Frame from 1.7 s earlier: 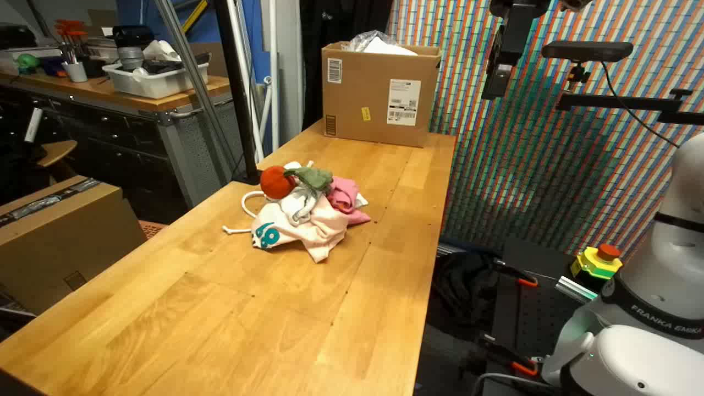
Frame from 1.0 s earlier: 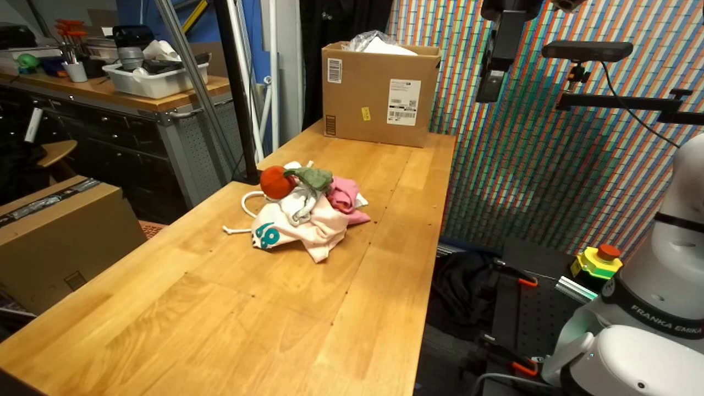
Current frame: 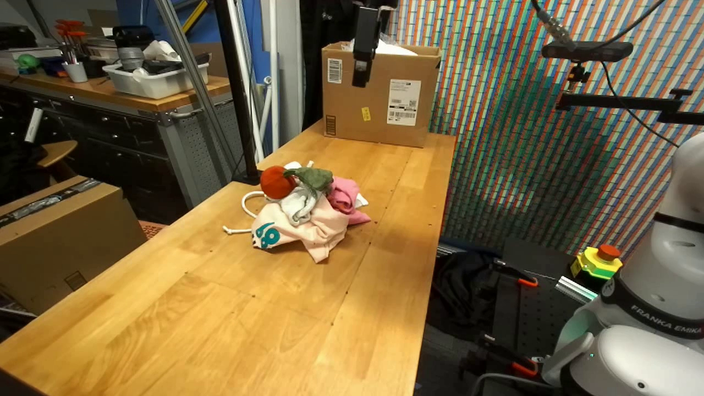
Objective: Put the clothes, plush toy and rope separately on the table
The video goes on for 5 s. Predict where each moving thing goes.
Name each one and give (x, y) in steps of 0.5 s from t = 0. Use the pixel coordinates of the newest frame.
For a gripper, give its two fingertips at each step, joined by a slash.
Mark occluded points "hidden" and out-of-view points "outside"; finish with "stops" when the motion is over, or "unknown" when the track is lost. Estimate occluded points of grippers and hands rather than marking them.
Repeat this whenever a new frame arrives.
red plush radish with green leaves: (294, 180) (294, 180) (294, 180) (294, 180) (294, 180) (292, 183) (292, 184) (293, 184) (295, 181) (301, 162) (326, 134)
gripper: (362, 79)/(358, 86) (303, 82)/(293, 92) (279, 122)/(269, 138) (280, 146)/(272, 166) (280, 152)/(273, 175) (281, 159)/(270, 180) (282, 167)/(269, 187) (285, 177)/(274, 192) (283, 182)/(280, 187) (285, 158)/(283, 162) (312, 117)/(309, 121)

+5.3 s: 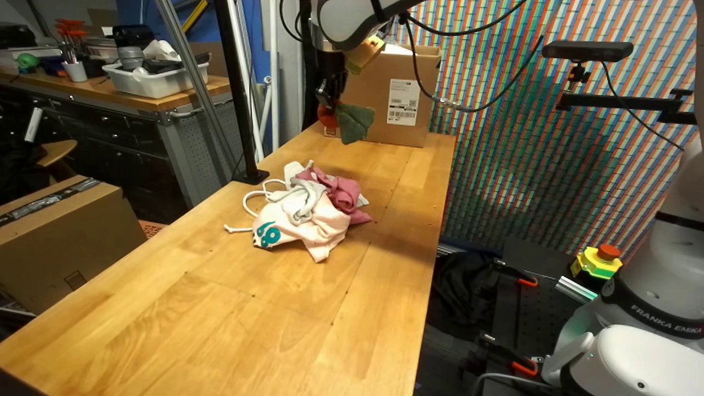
red plush radish with green leaves: (347, 121) (387, 124) (411, 137) (419, 144) (416, 153) stops
gripper: (335, 109)/(333, 112) (378, 112)/(375, 116) (406, 124)/(403, 127) (420, 124)/(411, 132) (422, 115)/(402, 131) (390, 108)/(369, 124) (359, 129)/(342, 147) (349, 162)/(341, 177) (361, 182)/(363, 196) (348, 181)/(349, 197) (345, 183)/(346, 203)

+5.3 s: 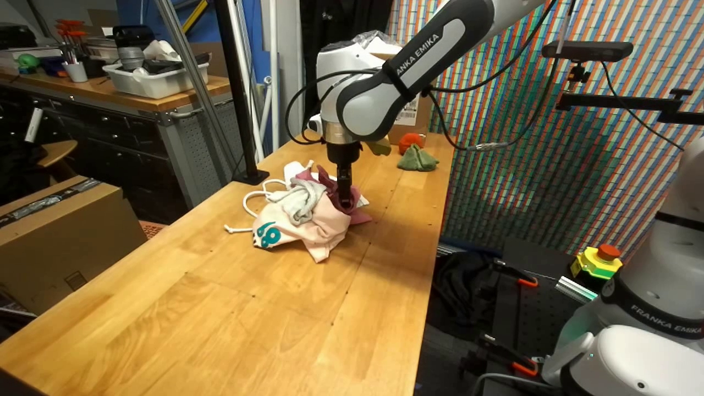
pink cloth: (339, 196) (337, 188) (334, 180) (332, 144) (323, 90) (320, 63) (324, 72) (328, 81) (332, 103) (337, 132) (338, 137)
gripper: (346, 185)/(346, 205) (348, 190)/(348, 199) (348, 174)/(347, 178) (344, 122)/(343, 125) (337, 48)/(334, 51) (336, 22)/(333, 24) (335, 40)/(332, 43) (340, 53)/(337, 56) (346, 51)/(339, 58) (346, 46)/(328, 65) (324, 70)/(308, 92)

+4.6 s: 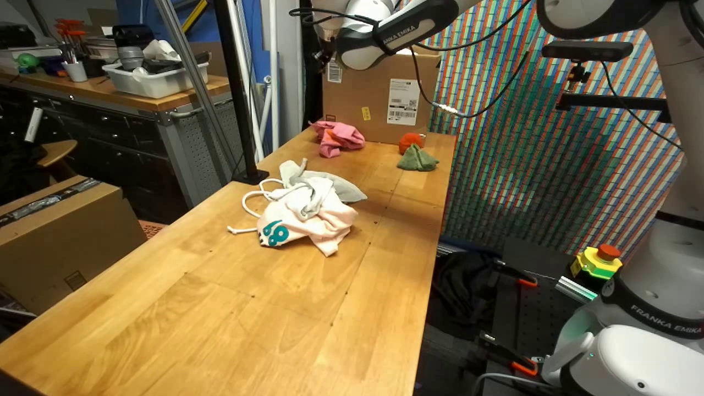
white towel: (315, 189) (315, 189) (315, 189) (315, 189) (315, 189) (315, 189) (315, 189) (315, 188) (315, 184) (302, 169) (283, 146)
thick white rope: (299, 181) (299, 181) (299, 181) (299, 181) (299, 181) (299, 181) (299, 181) (299, 185) (299, 183) (291, 162) (282, 126)
gripper: (341, 48)/(323, 69) (322, 76)/(307, 98) (327, 118)/(320, 140) (329, 158)/(327, 183) (323, 178)/(319, 205) (319, 187)/(318, 215) (318, 192)/(317, 211) (315, 199)/(314, 202) (309, 189)/(309, 192) (291, 136)/(290, 139) (275, 72)/(274, 75)

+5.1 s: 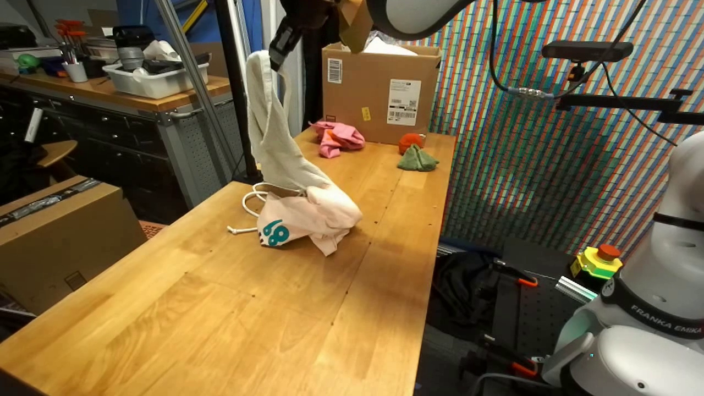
white towel: (279, 141) (253, 113) (227, 97) (195, 161) (171, 202) (169, 271) (167, 297) (166, 304) (169, 303) stops
thick white rope: (280, 119) (269, 92) (256, 75) (226, 126) (201, 170) (189, 223) (186, 246) (162, 231) (109, 173) (69, 129) (117, 157)
gripper: (274, 62)/(272, 65) outside outside (203, 51)/(200, 55) (172, 111)/(168, 117) (150, 203)/(148, 210) (154, 234)/(151, 242) (160, 222)/(157, 228) (44, 90)/(35, 95) outside outside

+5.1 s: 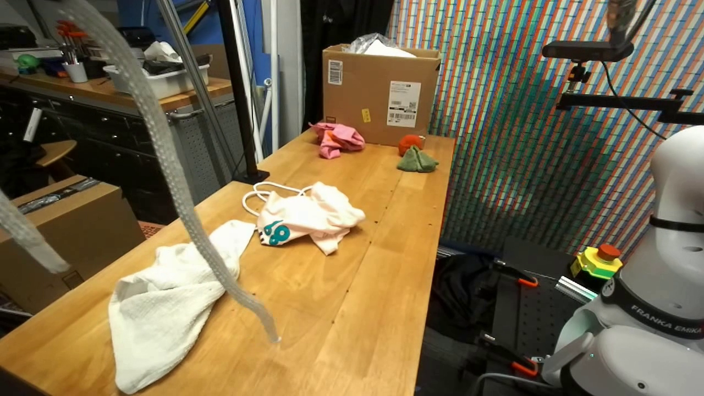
thick white rope: (137, 165) (206, 210) (336, 309) (367, 341) (352, 351) (332, 339) (336, 326) stops
gripper: outside (218, 139)/(217, 142) (330, 251)/(332, 254) (392, 311)/(395, 315) (350, 335)/(351, 340) (327, 322)/(326, 327) (332, 301)/(325, 321) (330, 221)/(323, 253) (330, 175)/(324, 203) (330, 189)/(323, 215) (331, 200)/(324, 226)

